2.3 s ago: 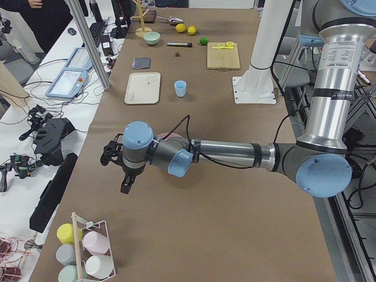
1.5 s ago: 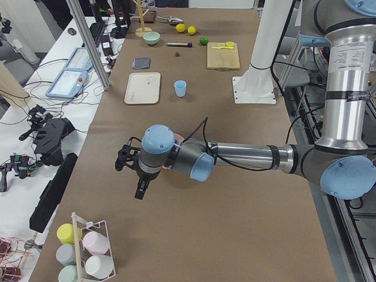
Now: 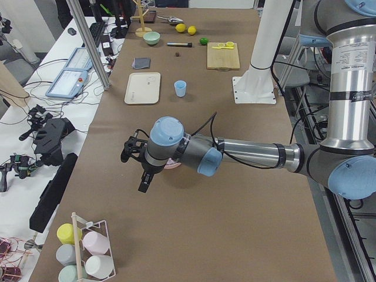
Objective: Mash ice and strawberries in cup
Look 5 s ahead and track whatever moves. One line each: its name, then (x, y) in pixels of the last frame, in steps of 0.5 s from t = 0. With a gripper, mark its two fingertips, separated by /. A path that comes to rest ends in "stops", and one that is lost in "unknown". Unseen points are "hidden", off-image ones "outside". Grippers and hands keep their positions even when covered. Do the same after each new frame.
robot's left gripper: (142, 188)/(150, 167) (142, 188)/(150, 168) (143, 186)/(149, 166) (141, 169)/(147, 150) (148, 149)/(155, 134) (158, 146)/(165, 133) (165, 144)/(171, 133) (167, 145)/(173, 135) (165, 147)/(172, 137) stops

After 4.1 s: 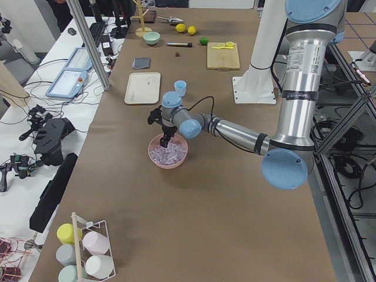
clear ice cube: (167, 146) (167, 146) (167, 146) (167, 146) (167, 146) (167, 146) (163, 142) (158, 137) (166, 114) (176, 87) (180, 84)
robot's left gripper: (165, 147)/(171, 137) (165, 146)/(171, 137) (166, 147)/(172, 138) (167, 149)/(173, 140) (168, 149)/(173, 141) (169, 147)/(172, 143) (168, 145)/(170, 140) (159, 137)/(161, 132) (159, 104)/(160, 100) (174, 85)/(175, 80) (183, 81)/(184, 77)

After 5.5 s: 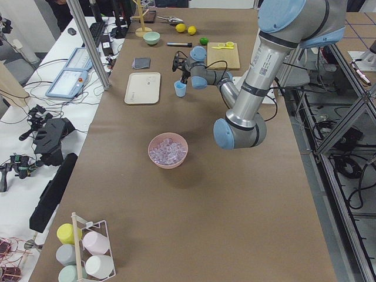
robot's left gripper: (182, 82)/(183, 78) (179, 84)/(180, 80) (179, 88)/(180, 79) (172, 87)/(175, 75) (159, 99)/(163, 86) (163, 125)/(169, 112) (164, 149)/(171, 136) (164, 155)/(170, 142) (170, 156)/(174, 142) (174, 155)/(177, 142) (175, 155)/(178, 143)

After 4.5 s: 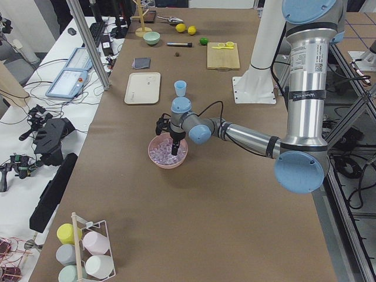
clear ice cube: (176, 155) (176, 155) (176, 155) (176, 155) (176, 155) (176, 155) (176, 155) (172, 148) (163, 133) (154, 118) (160, 108)
robot's left gripper: (174, 155)/(178, 142) (175, 155)/(179, 143) (176, 156)/(179, 144) (176, 156)/(179, 144) (177, 156)/(180, 144) (177, 157)/(179, 147) (177, 156)/(178, 151) (176, 153)/(177, 148) (165, 146)/(166, 141) (152, 120)/(152, 115) (165, 85)/(165, 80)

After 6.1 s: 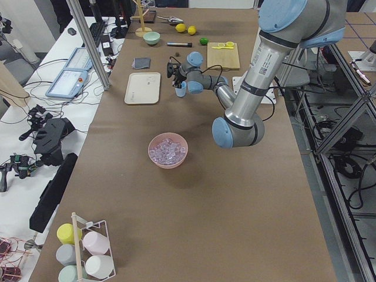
robot's left gripper: (175, 85)/(175, 81) (177, 84)/(177, 79) (177, 88)/(177, 77) (170, 88)/(171, 76) (158, 111)/(162, 99) (159, 137)/(163, 124) (159, 140)/(167, 129) (159, 143)/(171, 133) (162, 144)/(174, 135) (162, 151)/(174, 142) (161, 152)/(174, 142)

